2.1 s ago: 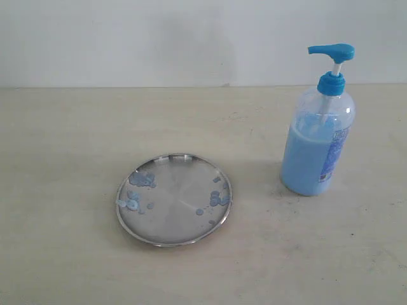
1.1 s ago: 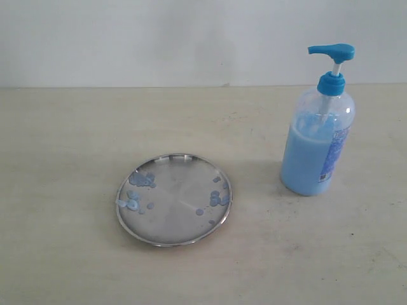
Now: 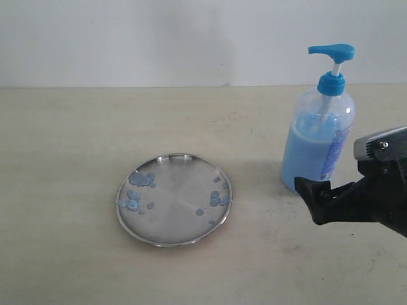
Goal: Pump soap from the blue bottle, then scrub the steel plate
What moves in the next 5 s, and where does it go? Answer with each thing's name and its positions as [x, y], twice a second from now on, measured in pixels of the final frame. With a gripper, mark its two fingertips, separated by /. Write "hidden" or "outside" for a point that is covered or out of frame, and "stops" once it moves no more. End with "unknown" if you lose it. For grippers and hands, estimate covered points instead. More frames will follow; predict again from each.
blue soap pump bottle: [319, 132] [319, 132] [317, 130] [311, 124] [306, 121] [303, 119] [298, 120] [277, 125] [256, 131] [245, 133] [245, 133]
robot's left gripper: outside outside outside outside outside outside outside outside outside [79, 16]/[82, 18] [197, 19]/[200, 21]
robot's right gripper: [295, 181]/[352, 156] [298, 153]/[359, 131] [280, 141]/[334, 116] [265, 136]/[311, 111] [269, 130]/[305, 110] [269, 131]/[304, 110] [266, 135]/[300, 113] [248, 147]/[276, 116] [231, 158]/[256, 124] [220, 163]/[245, 129] [222, 165]/[246, 129]

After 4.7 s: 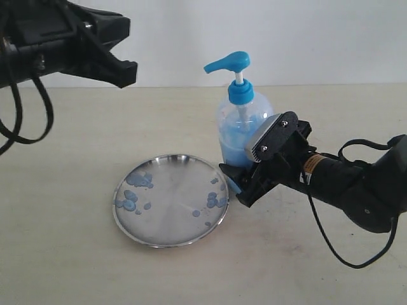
blue soap pump bottle: [245, 133] [245, 133] [247, 132] [248, 132] [251, 132] [252, 130] [255, 131] stops
robot's left gripper: [124, 23]/[127, 24] [220, 47]/[222, 49] [241, 52]/[243, 54] [241, 56]/[243, 58] [250, 69]/[252, 71] [248, 53]/[250, 55] outside [64, 36]/[67, 37] [8, 58]/[12, 60] outside outside
robot's right gripper: [221, 164]/[246, 130] [223, 165]/[246, 129] [225, 165]/[248, 129] [226, 165]/[249, 130] [227, 165]/[251, 130] [228, 164]/[253, 131] [226, 162]/[255, 134] [228, 182]/[265, 147] [228, 157]/[269, 122] [303, 113]/[371, 81] outside

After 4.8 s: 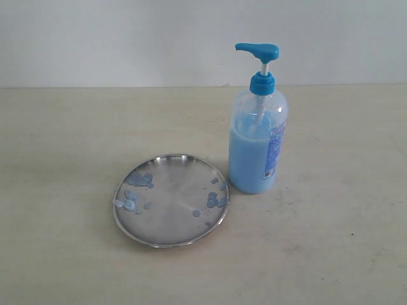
robot's left gripper: outside outside outside [164, 124]/[166, 124] [174, 229]/[176, 230] [167, 192]/[169, 193] [128, 150]/[129, 152] [135, 158]/[137, 159] [158, 161]/[159, 162] [136, 163]/[137, 164] [169, 205]/[170, 206]
robot's right gripper: outside [400, 229]/[402, 229] [393, 281]/[394, 281] stops

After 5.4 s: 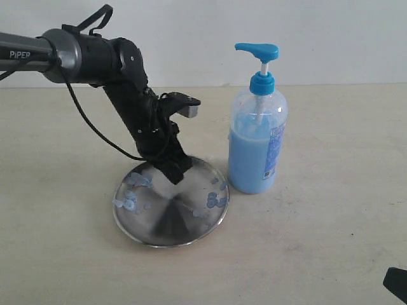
robot's left gripper: [172, 181]/[173, 182] [66, 21]/[69, 22] outside outside outside outside outside outside outside outside outside
robot's right gripper: [392, 282]/[394, 283] [392, 282]/[394, 283] [393, 282]/[394, 283] [393, 281]/[394, 281] [393, 280]/[394, 280] [393, 278]/[394, 279] [393, 278]/[394, 279] [393, 278]/[394, 278] [393, 278]/[394, 278] outside outside

